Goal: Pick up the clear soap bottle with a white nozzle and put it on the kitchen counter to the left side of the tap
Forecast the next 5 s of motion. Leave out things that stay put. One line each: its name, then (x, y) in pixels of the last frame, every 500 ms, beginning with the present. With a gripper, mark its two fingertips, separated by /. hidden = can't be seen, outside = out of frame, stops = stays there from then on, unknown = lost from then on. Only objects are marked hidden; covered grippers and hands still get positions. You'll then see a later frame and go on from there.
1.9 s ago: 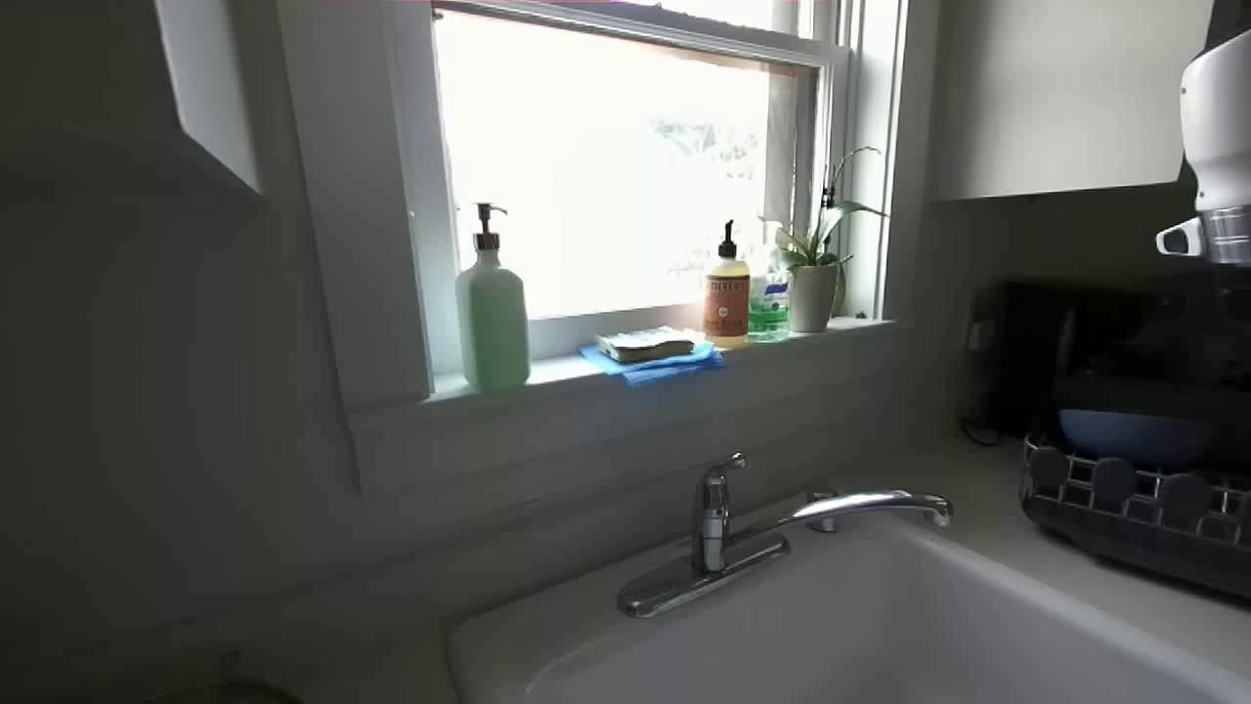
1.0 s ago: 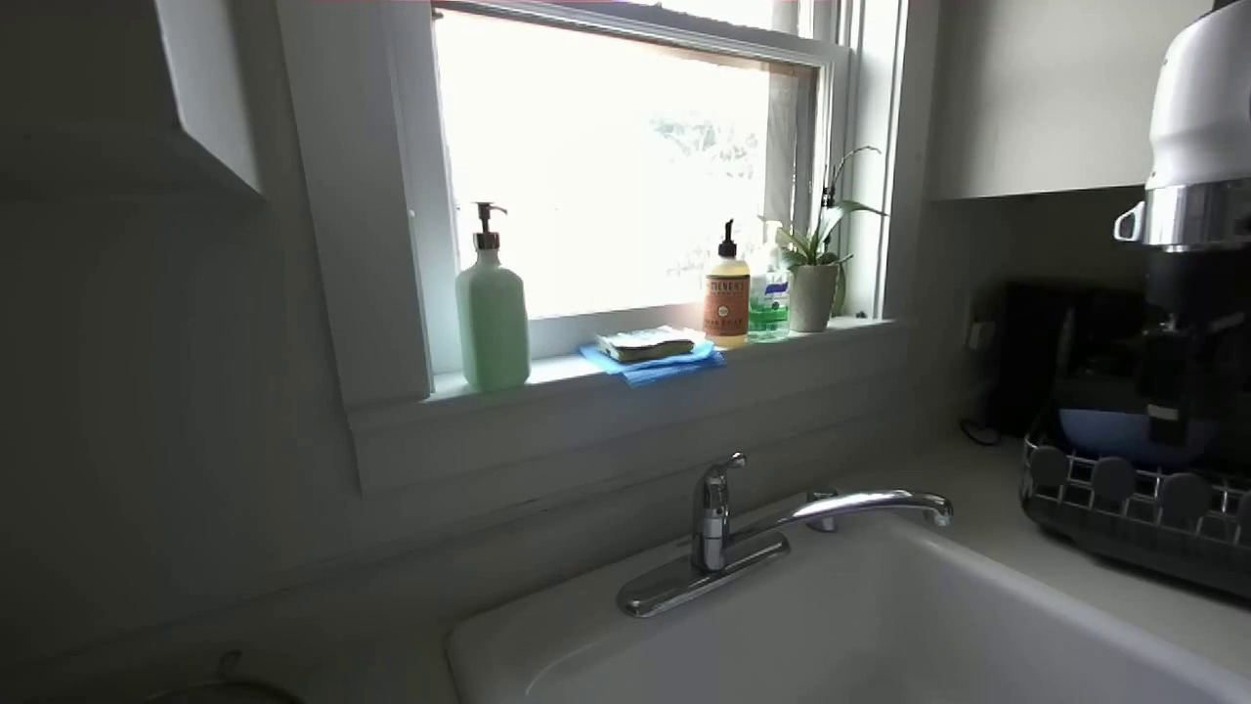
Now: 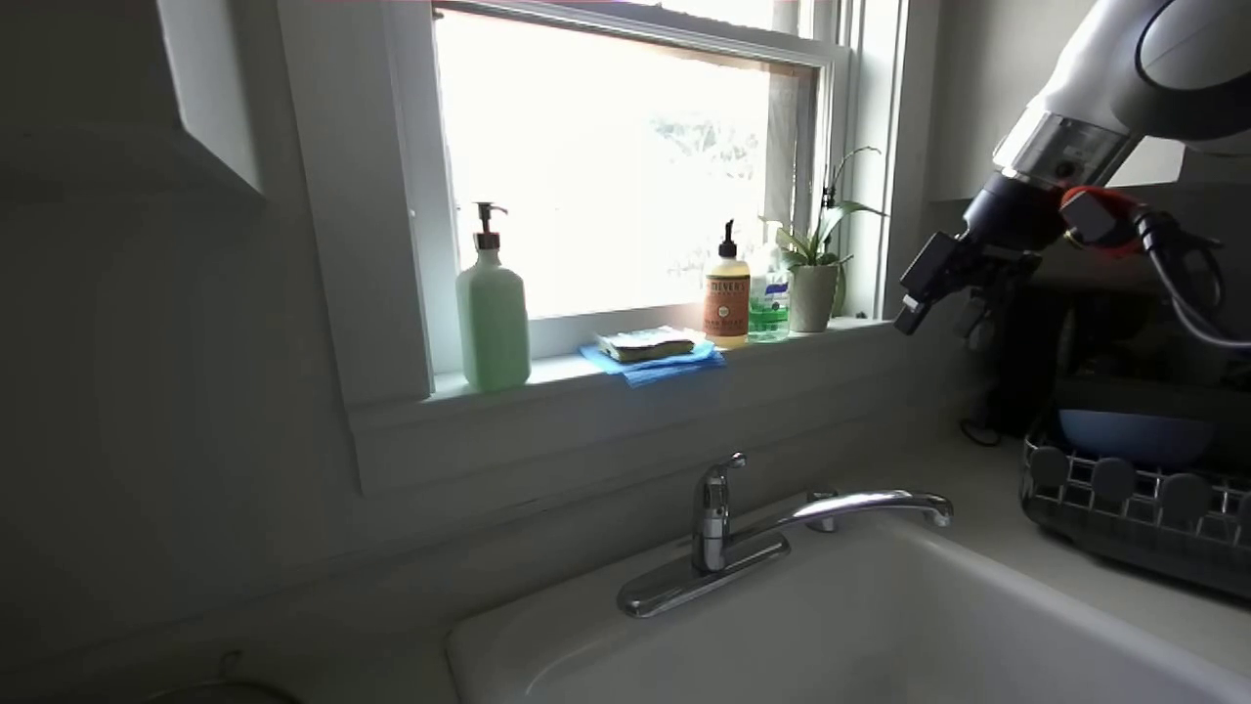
clear soap bottle with white nozzle: (768, 289) (768, 289) (768, 289) (768, 289) (768, 289) (768, 289) (768, 289) (771, 285) (778, 280) (806, 283) (835, 286)
gripper: (955, 335)/(904, 332) (909, 287)/(858, 281) (861, 240)/(805, 236) (847, 211)/(789, 209) (832, 218)/(775, 218) (810, 230)/(757, 229) (787, 239)/(761, 238) (779, 238)/(767, 238) (784, 224)/(772, 224) (816, 202)/(804, 202) (838, 217)/(825, 217)

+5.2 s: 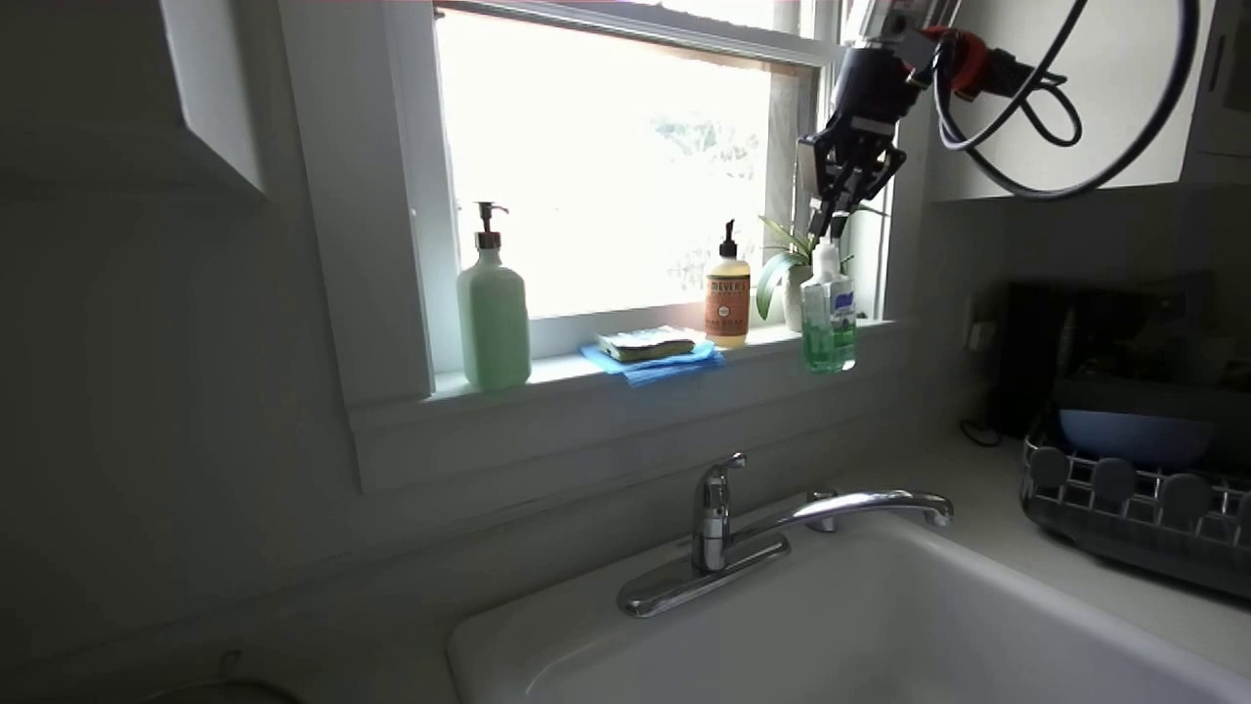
clear soap bottle with white nozzle: (829, 307) (768, 364) (733, 395) (729, 410) (691, 462) (634, 512) (587, 553) (562, 579) (552, 585) stops
gripper: (831, 238)/(818, 237) (776, 287)/(763, 285) (745, 309)/(730, 306) (744, 313)/(730, 310) (706, 376)/(691, 374) (643, 418)/(628, 418) (595, 470)/(581, 473) (572, 497)/(558, 501) (556, 500)/(542, 505) (562, 505)/(541, 512) (568, 475)/(512, 492)

